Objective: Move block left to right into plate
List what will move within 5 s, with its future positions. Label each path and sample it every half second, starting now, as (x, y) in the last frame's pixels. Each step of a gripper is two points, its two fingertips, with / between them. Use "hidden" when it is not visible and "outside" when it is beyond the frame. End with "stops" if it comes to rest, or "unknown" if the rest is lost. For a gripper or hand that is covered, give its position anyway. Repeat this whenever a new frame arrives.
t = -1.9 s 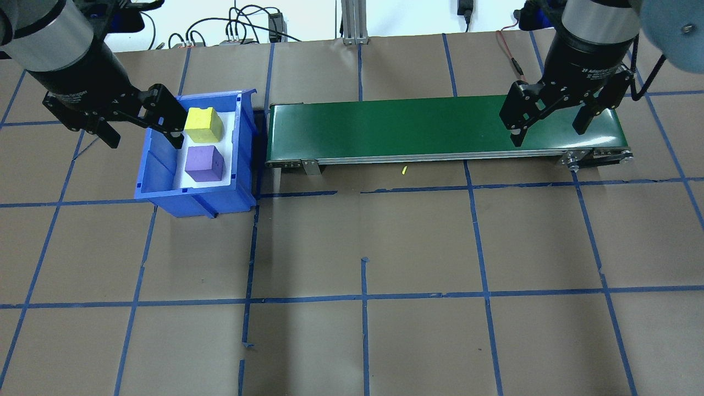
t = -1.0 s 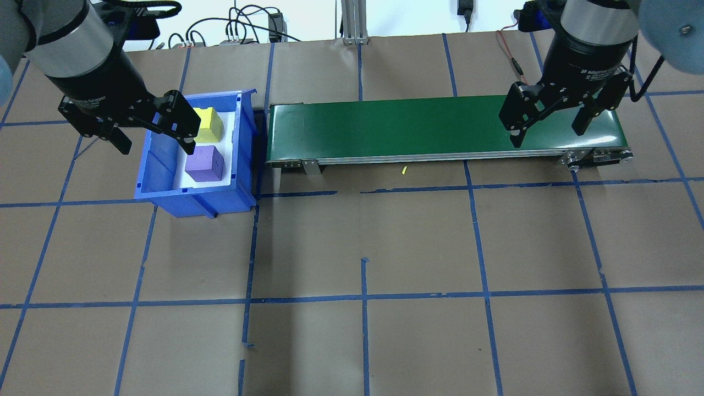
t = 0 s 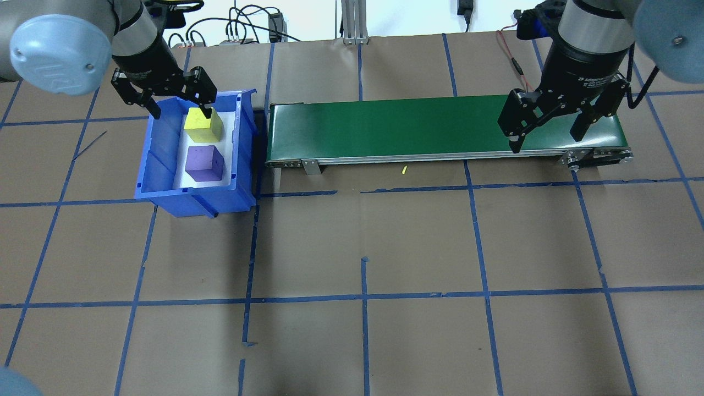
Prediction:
purple block: (204, 164) (204, 164) (204, 163) (202, 156) (192, 128) (249, 109) (280, 115) (292, 122) (308, 121) (315, 121) (336, 120)
left gripper: (156, 117)/(208, 117) (169, 134)/(214, 133) (181, 149)/(219, 150) (184, 149)/(216, 150) (173, 120)/(204, 121) (230, 101)/(260, 102) (262, 107)/(291, 108) (274, 116)/(303, 116) (241, 96)/(289, 93) (202, 91)/(248, 90) (175, 104)/(216, 104)

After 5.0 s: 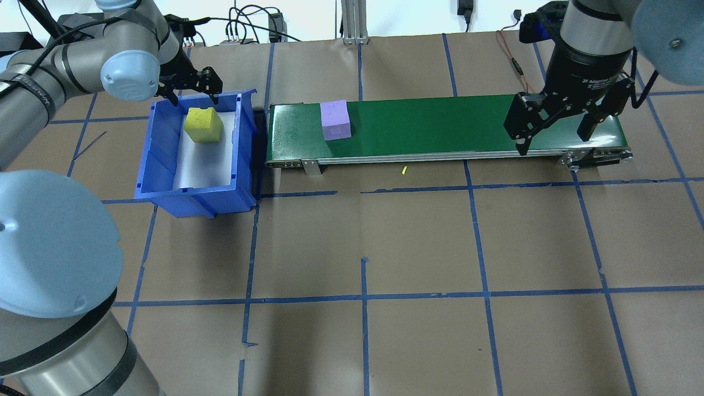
purple block: (336, 120) (349, 119) (365, 119) (380, 118) (389, 118) (405, 118) (422, 117) (434, 117) (450, 116) (460, 121) (470, 124)
yellow block: (204, 124) (204, 124) (194, 111) (192, 90) (236, 92) (281, 115) (294, 119) (309, 122) (326, 123) (341, 123) (352, 124)
left gripper: (175, 103)/(216, 102) (183, 119)/(219, 120) (175, 107)/(207, 109) (171, 84)/(207, 87) (214, 86)/(250, 88) (262, 109)/(294, 111) (265, 112)/(303, 113) (236, 104)/(283, 103) (170, 107)/(227, 105) (147, 123)/(209, 122) (145, 133)/(209, 132)
right gripper: (521, 153)/(583, 140) (521, 153)/(583, 140) (513, 138)/(572, 125) (469, 106)/(518, 101) (447, 105)/(490, 104) (438, 107)/(475, 108) (436, 107)/(472, 108) (436, 103)/(473, 107) (437, 102)/(474, 107) (446, 112)/(479, 114) (458, 119)/(488, 117)

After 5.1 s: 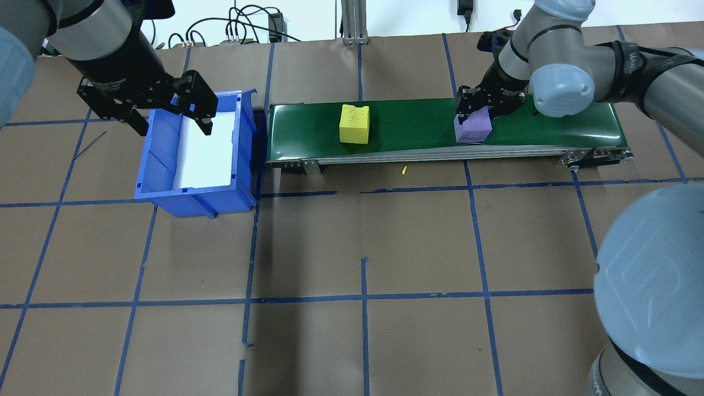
purple block: (472, 124) (525, 105) (659, 121) hidden hidden hidden hidden hidden hidden hidden hidden
yellow block: (354, 124) (373, 121) (389, 121) (399, 120) (416, 119) (428, 119) (442, 118) (461, 118) (479, 117) (493, 117) (508, 116)
right gripper: (460, 120)/(491, 118) (511, 104)/(542, 94) (647, 124)/(676, 108) outside outside outside outside outside (667, 69)/(703, 80) (595, 46)/(642, 60) (579, 45)/(624, 60)

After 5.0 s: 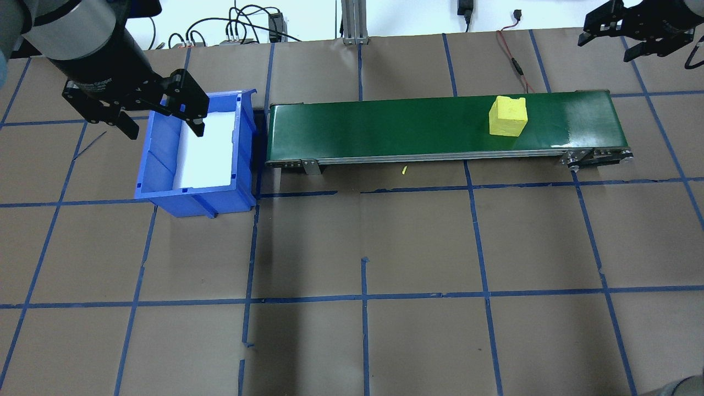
yellow block: (507, 116) (520, 115) (538, 114) (552, 114) (564, 113) (584, 116) (607, 126) (625, 129) hidden hidden hidden
right gripper: (580, 44)/(625, 59) (573, 53)/(617, 68) (570, 61)/(612, 75) (569, 66)/(609, 76) (566, 72)/(604, 80) (567, 91)/(606, 97) (587, 120)/(629, 123) (604, 126)/(645, 124) outside outside outside

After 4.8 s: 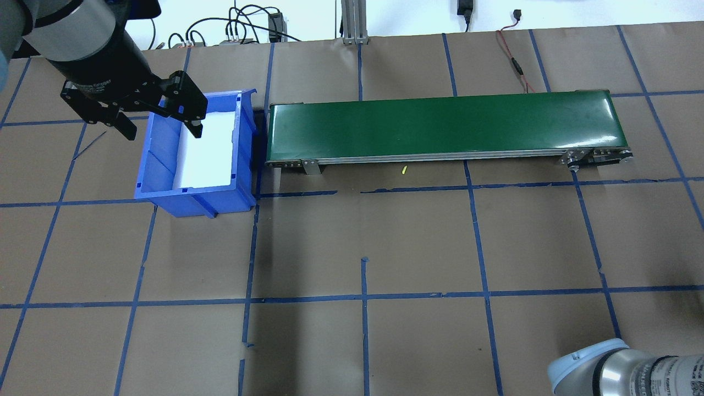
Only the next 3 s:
right gripper: outside outside outside outside (601, 143)/(651, 123) (520, 144)/(572, 129) (498, 148)/(550, 134)

